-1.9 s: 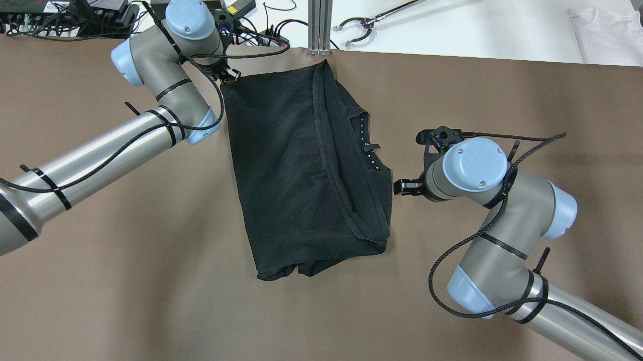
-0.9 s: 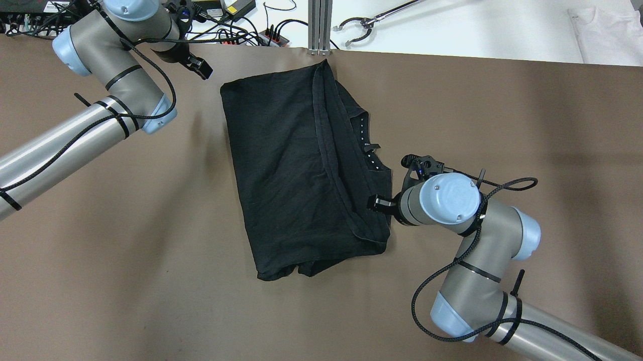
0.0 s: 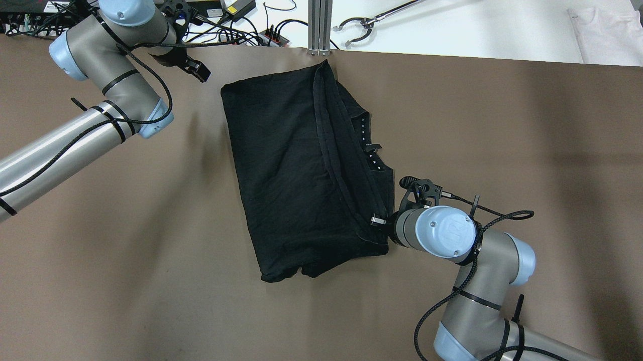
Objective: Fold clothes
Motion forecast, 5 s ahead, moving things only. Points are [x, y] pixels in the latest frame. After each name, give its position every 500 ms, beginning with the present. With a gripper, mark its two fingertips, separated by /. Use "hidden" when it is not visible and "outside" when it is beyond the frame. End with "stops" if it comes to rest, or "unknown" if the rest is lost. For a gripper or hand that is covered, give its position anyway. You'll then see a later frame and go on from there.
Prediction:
black T-shirt: [304, 170] [303, 185] [302, 199] [306, 203] stops
robot's right gripper: [385, 229]/[387, 229] [376, 242]/[376, 242] [359, 278]/[359, 278] [371, 284]/[372, 284] [368, 280]/[385, 284] [339, 279]/[378, 280] [342, 290]/[373, 274] [352, 294]/[370, 279] [352, 297]/[365, 285] [351, 302]/[362, 292] [352, 302]/[359, 296]

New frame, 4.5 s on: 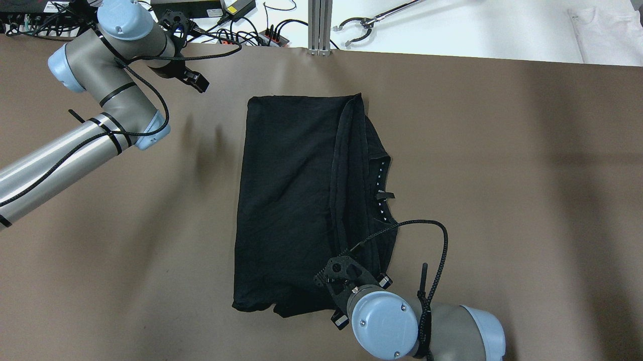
black T-shirt: [309, 206] [309, 206] [309, 206] [309, 206] [309, 206] [309, 206] [309, 206] [309, 206] [311, 207] [316, 210] [320, 213]
robot's right gripper: [351, 301]/[362, 292] [352, 302]/[359, 296] [352, 300]/[355, 297] [339, 308]/[363, 288] [346, 303]/[360, 290] [350, 297]/[357, 290] [346, 298]/[357, 288] [349, 295]/[354, 291] [353, 286]/[353, 286] [376, 280]/[377, 280] [394, 313]/[395, 313]

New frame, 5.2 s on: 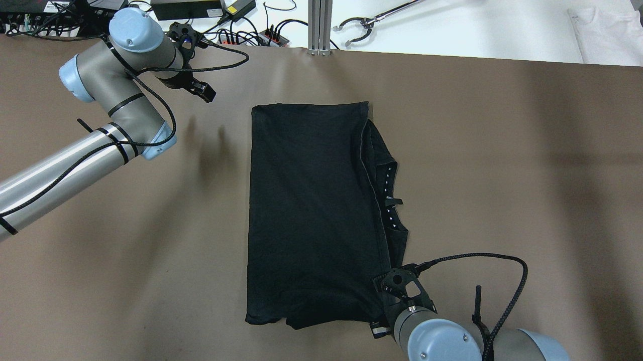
robot's left gripper: [181, 86]/[209, 99] [181, 85]/[210, 99] [188, 85]/[219, 95] [205, 124]/[237, 126] [196, 185]/[230, 181] [214, 255]/[248, 242] [234, 310]/[265, 292] [237, 326]/[268, 309] [243, 326]/[265, 313] [253, 319]/[261, 315] [257, 314]/[258, 314]
robot's right gripper: [389, 318]/[390, 318] [363, 305]/[385, 299] [363, 262]/[403, 258] [373, 242]/[412, 244] [364, 233]/[401, 246] [358, 231]/[389, 252] [358, 229]/[387, 253] [360, 229]/[388, 253] [364, 231]/[393, 255] [364, 231]/[393, 255] [371, 249]/[400, 271]

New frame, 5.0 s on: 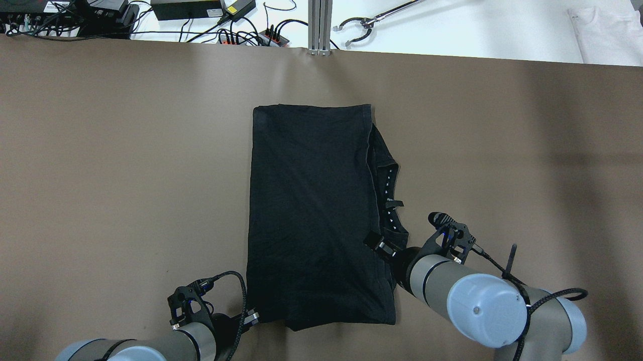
robot's left gripper: [257, 314]/[258, 314] [256, 314]/[257, 313] [256, 314]/[257, 314] [256, 314]/[257, 313] [256, 313]/[257, 313] [256, 313]/[257, 313] [256, 313]/[257, 313] [256, 313]/[257, 313] [256, 313]/[257, 313] [257, 310]/[258, 309] [243, 300]/[244, 299]
robot's right gripper: [370, 246]/[399, 268] [375, 281]/[404, 301] [372, 290]/[398, 310] [367, 299]/[388, 316] [364, 302]/[381, 316] [363, 303]/[383, 319] [366, 304]/[383, 317] [367, 305]/[382, 317] [372, 308]/[374, 310] [364, 304]/[365, 305] [370, 293]/[371, 294]

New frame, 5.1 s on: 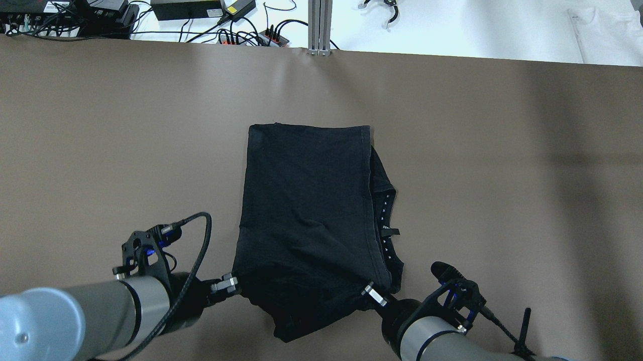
black T-shirt: [316, 225] [315, 191] [316, 184] [316, 176] [316, 169] stops
robot's left gripper: [242, 289]/[243, 289] [240, 210]/[241, 209] [240, 155]/[241, 155] [255, 131]/[256, 130] [255, 127]/[256, 127] [249, 120]/[258, 118] [216, 103]/[249, 99] [205, 106]/[239, 103] [197, 108]/[231, 105] [183, 110]/[217, 106] [176, 113]/[210, 110]
robot's right gripper: [371, 286]/[372, 287] [372, 220]/[373, 221] [370, 166]/[371, 167] [361, 137]/[362, 137] [364, 132]/[365, 132] [369, 115]/[385, 125] [340, 125]/[368, 143] [316, 173]/[322, 176] [310, 158]/[310, 158] [333, 106]/[333, 106] [365, 53]/[368, 55]

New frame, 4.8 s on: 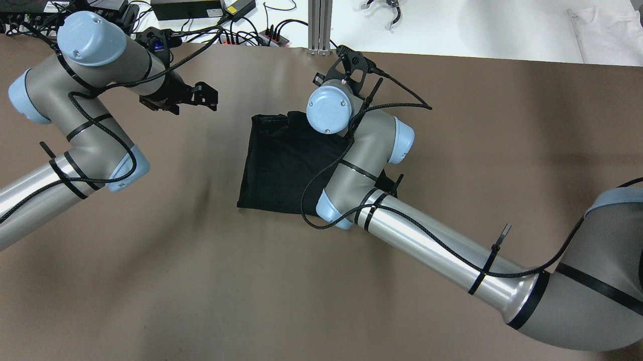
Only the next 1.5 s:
robot's left gripper: [180, 111]/[214, 107] [169, 116]/[204, 112] [87, 110]/[124, 114] outside
robot's right gripper: [359, 57]/[359, 57] [374, 82]/[392, 88] [464, 128]/[500, 116] [628, 126]/outside

